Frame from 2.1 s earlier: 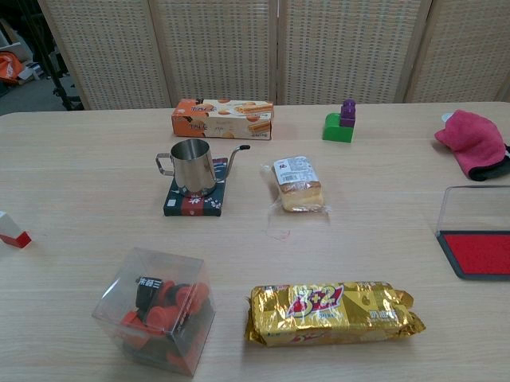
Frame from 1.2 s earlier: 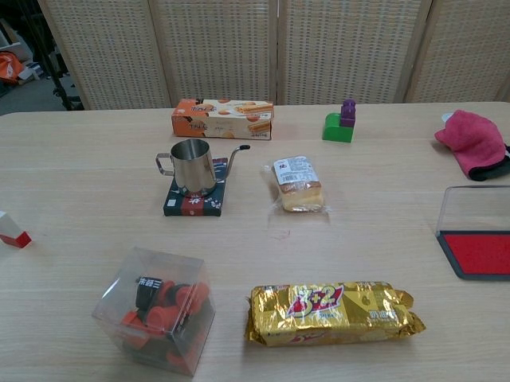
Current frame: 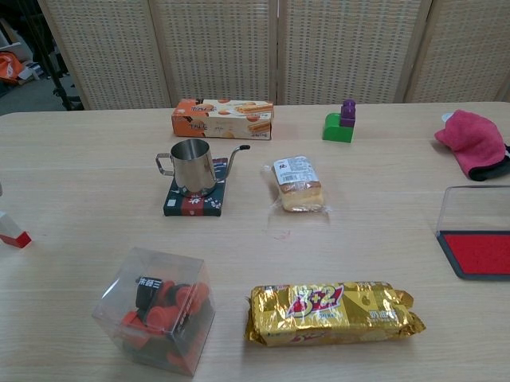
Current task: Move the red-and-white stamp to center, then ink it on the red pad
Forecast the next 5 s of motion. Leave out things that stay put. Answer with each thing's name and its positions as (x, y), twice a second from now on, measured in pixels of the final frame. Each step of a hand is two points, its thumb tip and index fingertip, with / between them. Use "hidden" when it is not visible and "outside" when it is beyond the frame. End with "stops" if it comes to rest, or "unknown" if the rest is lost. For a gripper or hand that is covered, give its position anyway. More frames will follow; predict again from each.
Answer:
red-and-white stamp: (11, 230) (11, 230) (14, 227) (55, 193) (153, 177) (234, 202) (258, 216) (267, 228) (269, 234) stops
left robot hand: (0, 221)/(0, 194) (0, 220)/(6, 205) (0, 220)/(3, 208) (41, 187)/(47, 175) (144, 170)/(151, 159) (228, 194)/(235, 183) (254, 209)/(261, 198) (264, 220)/(271, 210) (266, 227)/(275, 214) (263, 229)/(279, 209) (252, 215)/(277, 180)

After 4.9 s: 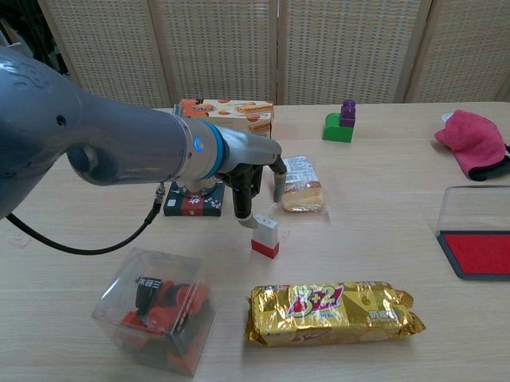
left robot hand: (257, 226)/(277, 201) (232, 169)/(281, 95) (108, 95)/(147, 0) outside outside outside outside outside outside outside outside
right robot hand: outside outside outside outside (414, 182)/(355, 89) (338, 217)/(288, 141) (303, 236)/(288, 193) (284, 239)/(277, 203) (271, 237)/(270, 207) (265, 235)/(267, 212) (265, 234)/(266, 217)

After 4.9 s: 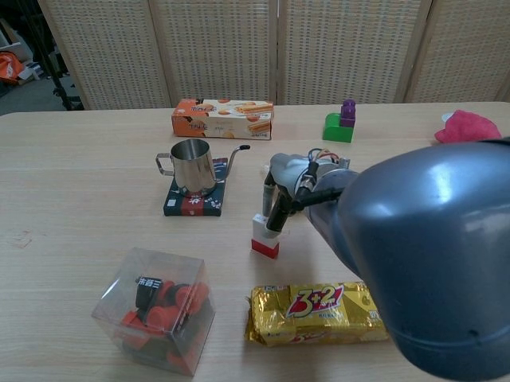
red-and-white stamp: (265, 236) (266, 235) (264, 231) (296, 180) (418, 154) (466, 201) (492, 232) (489, 226) (495, 234) (498, 234) (504, 216)
right robot hand: (265, 234)/(266, 216) (265, 236)/(266, 218) (264, 229)/(263, 213) (304, 177)/(295, 160) (424, 147)/(420, 132) (475, 195)/(470, 180) (503, 225)/(498, 210) (502, 221)/(496, 206) (506, 229)/(502, 214) (505, 234)/(503, 216) (508, 213)/(508, 195)

